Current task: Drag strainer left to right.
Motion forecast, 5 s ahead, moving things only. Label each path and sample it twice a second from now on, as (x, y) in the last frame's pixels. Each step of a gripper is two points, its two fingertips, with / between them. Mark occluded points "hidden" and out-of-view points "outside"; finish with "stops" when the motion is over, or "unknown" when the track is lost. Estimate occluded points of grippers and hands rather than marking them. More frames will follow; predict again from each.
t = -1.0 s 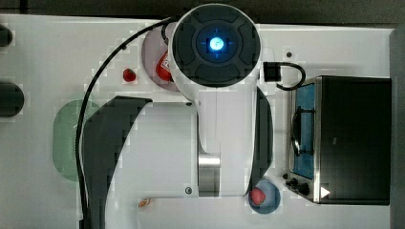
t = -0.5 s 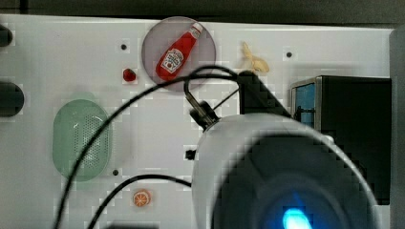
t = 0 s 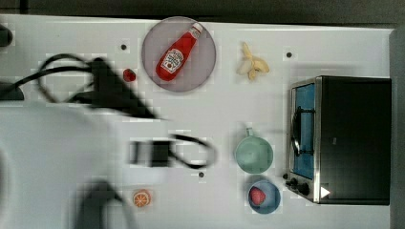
green oval strainer: hidden (82, 140) (82, 140) (82, 140) (85, 139) (89, 138) (104, 137) (133, 136) (158, 135) (184, 134) (197, 135)
gripper: (144, 152)/(108, 113) (53, 170)/(35, 137) (67, 164)/(61, 132) (89, 147)/(89, 119) (107, 149)/(109, 124) (108, 146)/(110, 121) (125, 146)/(127, 122) (154, 144)/(155, 120) (178, 140)/(178, 115) (203, 141)/(202, 116) (223, 150)/(221, 125)

